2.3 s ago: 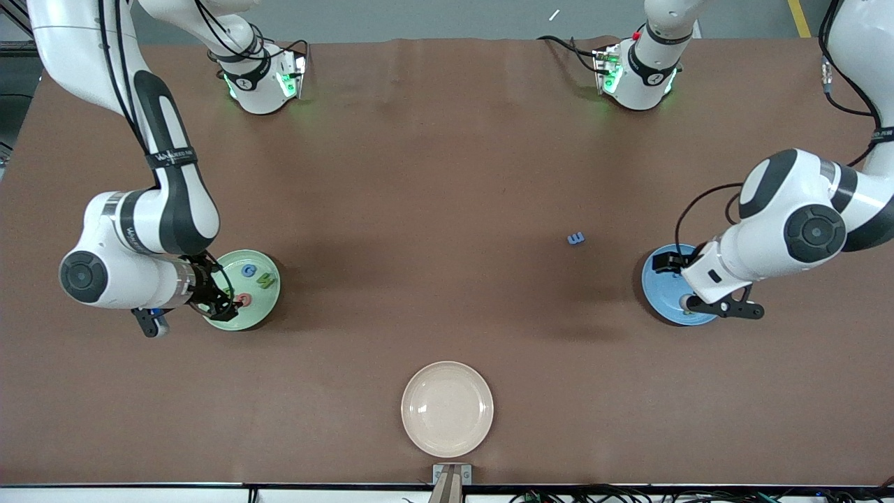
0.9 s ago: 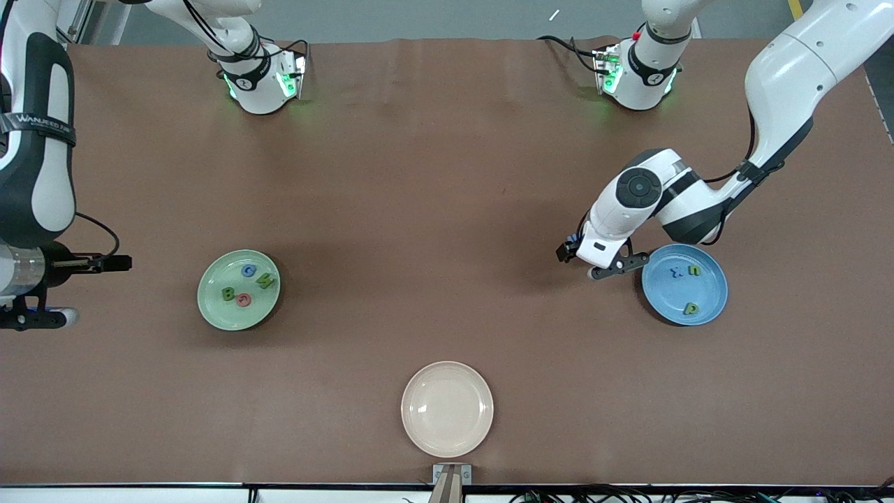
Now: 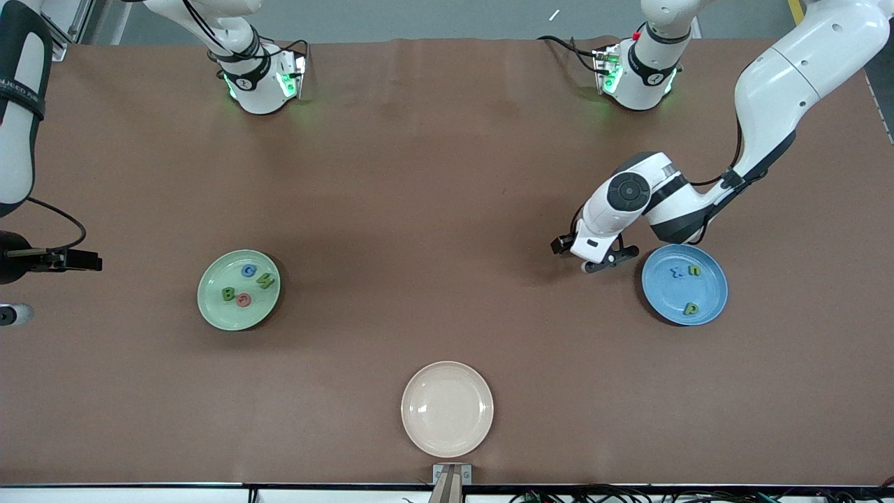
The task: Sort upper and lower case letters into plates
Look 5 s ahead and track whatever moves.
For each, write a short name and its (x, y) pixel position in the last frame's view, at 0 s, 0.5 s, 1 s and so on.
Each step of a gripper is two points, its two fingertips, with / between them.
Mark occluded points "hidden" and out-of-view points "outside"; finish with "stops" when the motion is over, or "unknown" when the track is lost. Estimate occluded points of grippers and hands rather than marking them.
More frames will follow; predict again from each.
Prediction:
robot's left gripper: (561, 249)/(592, 238) (560, 246)/(591, 235) (559, 244)/(590, 233) (561, 243)/(587, 234) (562, 243)/(583, 236) (563, 243)/(578, 238) (564, 243)/(577, 238) (575, 245)/(589, 241) (611, 257)/(628, 257) (632, 260)/(648, 267) (654, 275)/(669, 284)
robot's right gripper: (44, 266)/(99, 265) (43, 264)/(95, 263) (37, 261)/(88, 261) (39, 252)/(93, 250) (31, 228)/(85, 226) (24, 189)/(78, 187) (5, 174)/(63, 172) (3, 170)/(62, 169) (3, 168)/(61, 166) stops

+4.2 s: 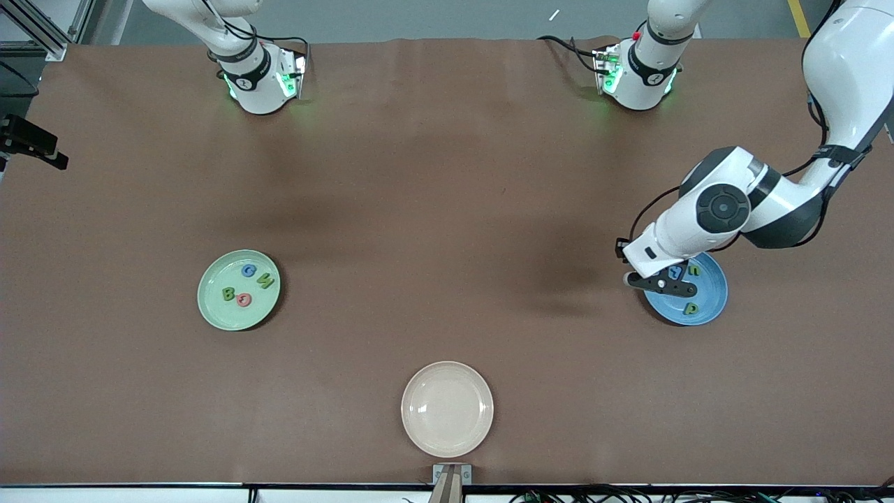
robot's left gripper: (626, 259)/(643, 262) (639, 264)/(655, 272) (663, 283)/(678, 292) (659, 293)/(674, 302) (659, 295)/(674, 304) (663, 296)/(677, 304) (663, 296)/(678, 305) (664, 292)/(698, 311) (678, 285)/(717, 304) stops

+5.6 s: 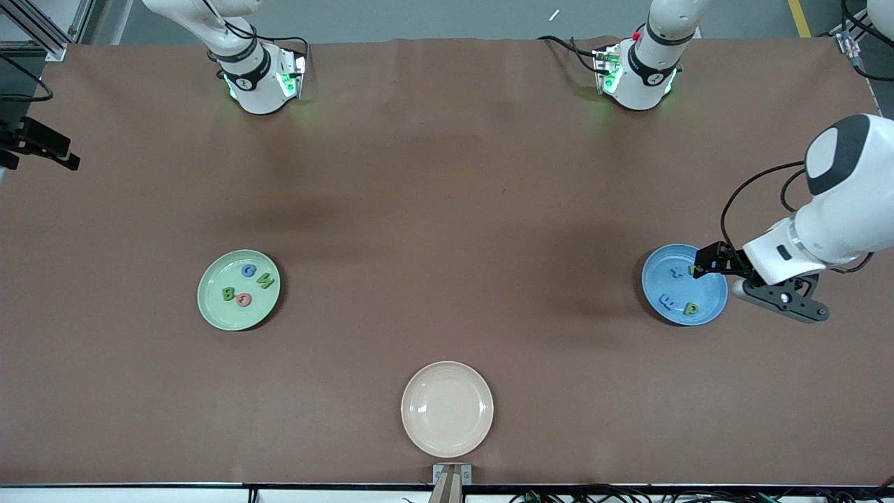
robot's left gripper: (698, 275)/(743, 292) (715, 275)/(762, 291) (716, 261)/(769, 275) (710, 260)/(763, 266) (711, 266)/(759, 256) (711, 264)/(756, 247) (743, 265)/(795, 257) (751, 261)/(806, 256) (751, 251)/(808, 249) (762, 232)/(820, 233) (764, 229)/(823, 230)

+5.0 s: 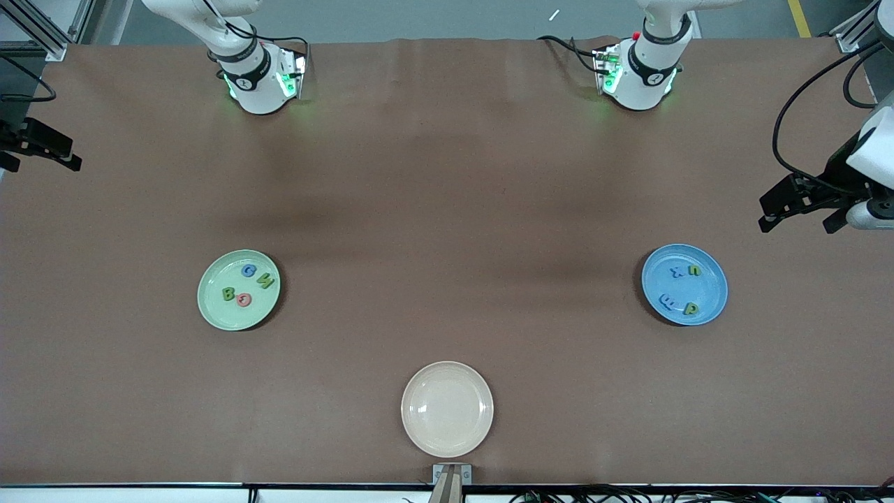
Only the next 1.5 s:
robot's left gripper: (764, 229)/(823, 230) (771, 229)/(831, 230) (778, 205)/(839, 205) (770, 196)/(830, 196)

